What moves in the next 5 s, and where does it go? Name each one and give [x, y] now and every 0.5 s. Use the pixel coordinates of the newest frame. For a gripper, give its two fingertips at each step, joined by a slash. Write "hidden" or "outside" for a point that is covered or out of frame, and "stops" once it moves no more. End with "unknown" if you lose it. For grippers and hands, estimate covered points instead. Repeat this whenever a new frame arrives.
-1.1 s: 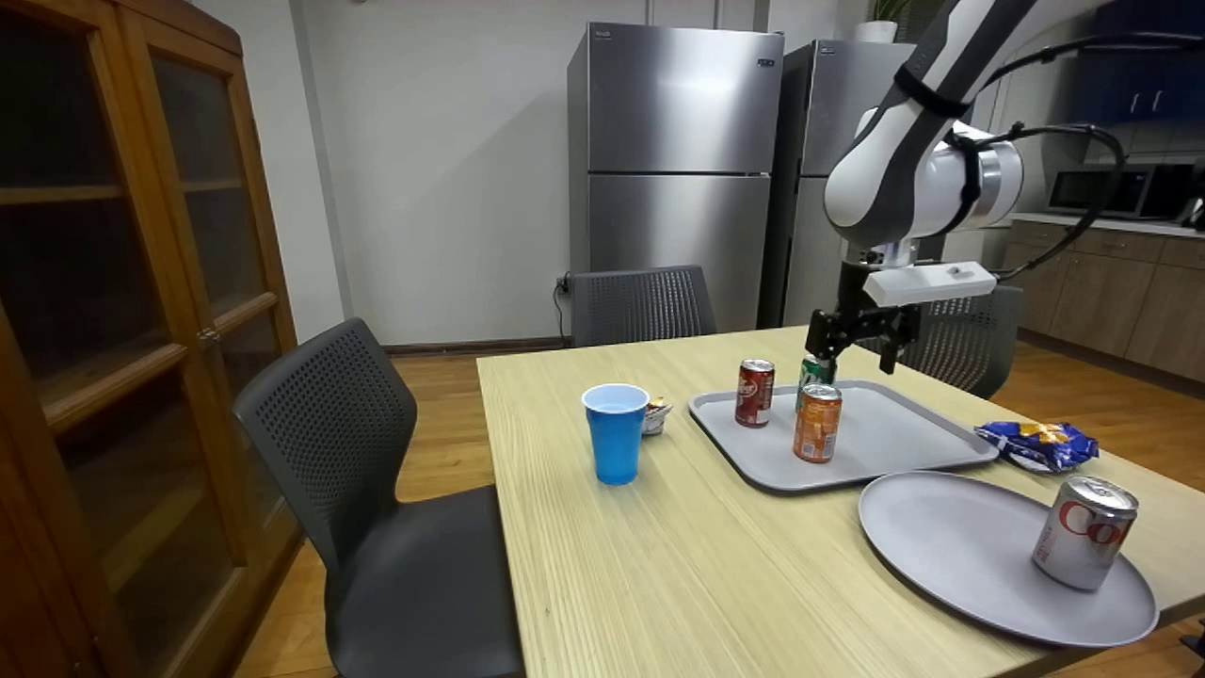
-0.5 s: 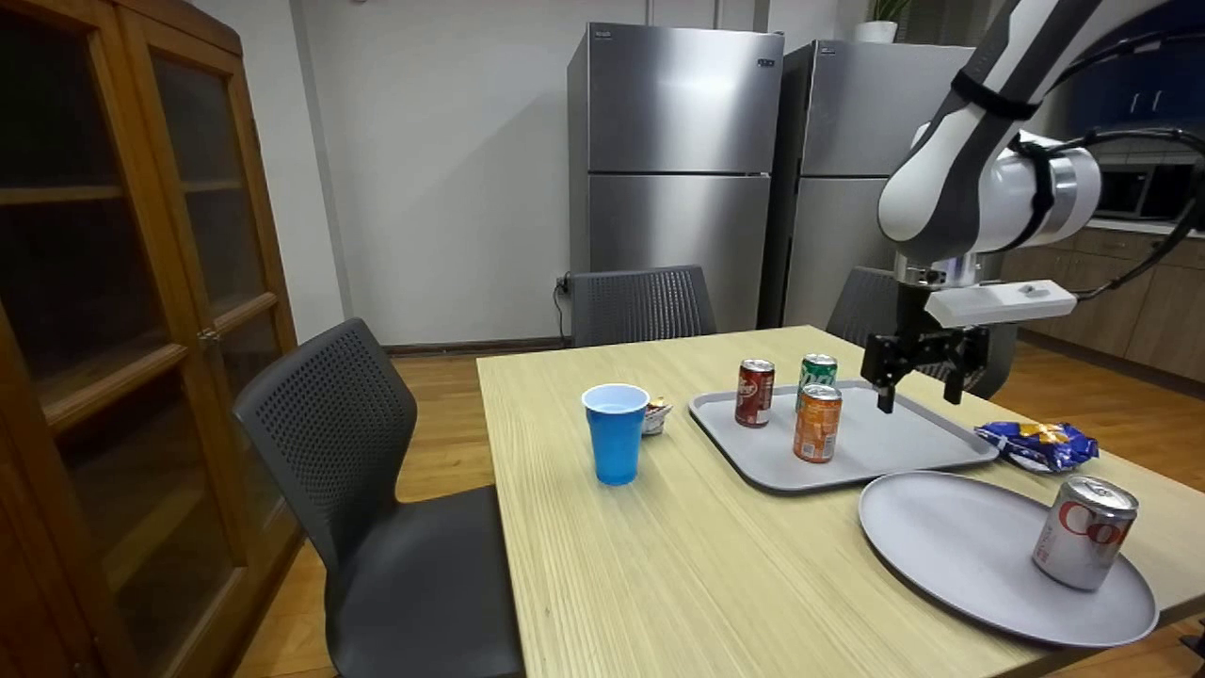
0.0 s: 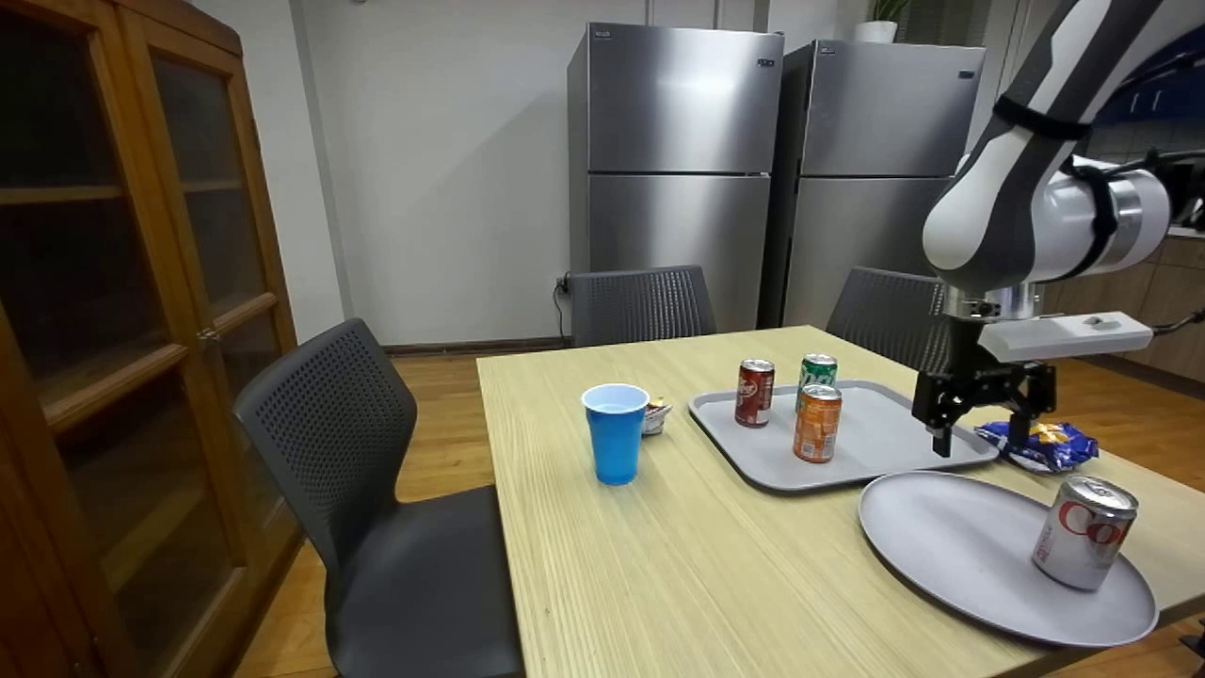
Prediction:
silver Diet Coke can: [1084, 533] [1084, 533] [1084, 533] [1086, 533] [1075, 511] [1054, 470] [1007, 418] [947, 400] [918, 407] [904, 410] [900, 411]
gripper: [1013, 445]/[946, 455] [1070, 477]/[991, 484] [1127, 504]/[1034, 507] [1151, 510]/[1055, 511] [1132, 508]/[1066, 510] [1099, 454]/[1040, 459] [1044, 400]/[991, 405] [979, 385]/[933, 388] [948, 395]/[905, 397] [932, 397]/[892, 400] [929, 379]/[872, 385]

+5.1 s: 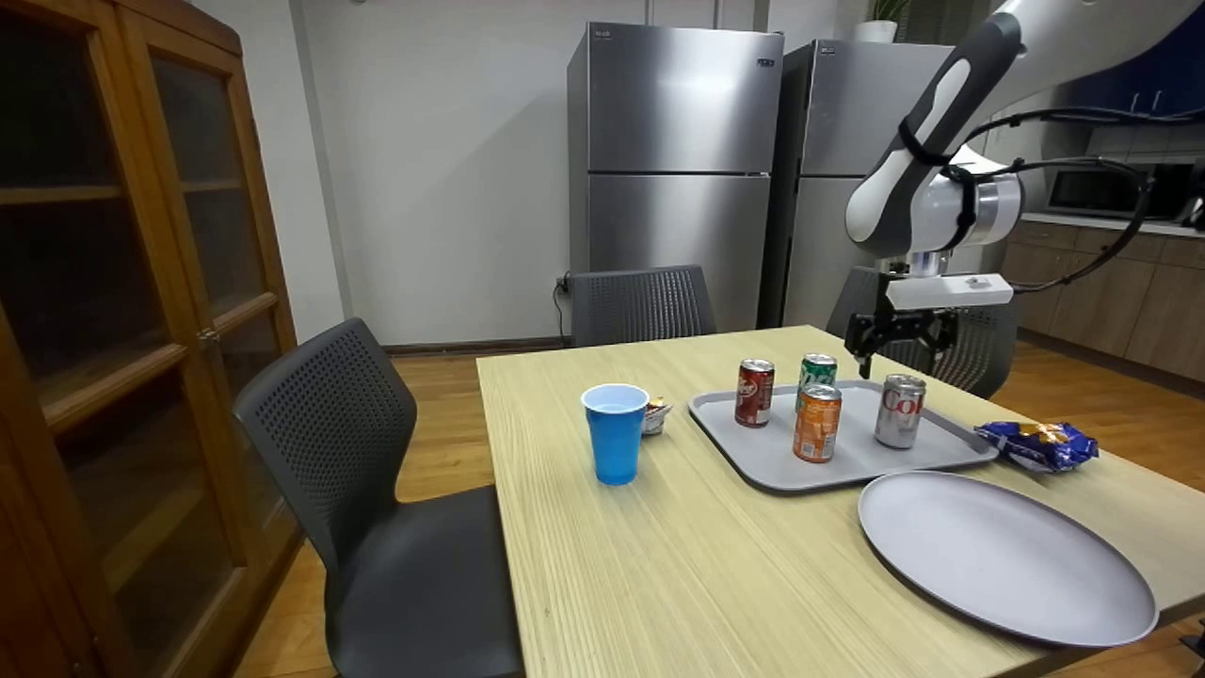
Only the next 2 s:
gripper: [924, 374]/[869, 379] [901, 344]/[848, 350] [859, 320]/[810, 326] [837, 307]/[789, 315] unknown

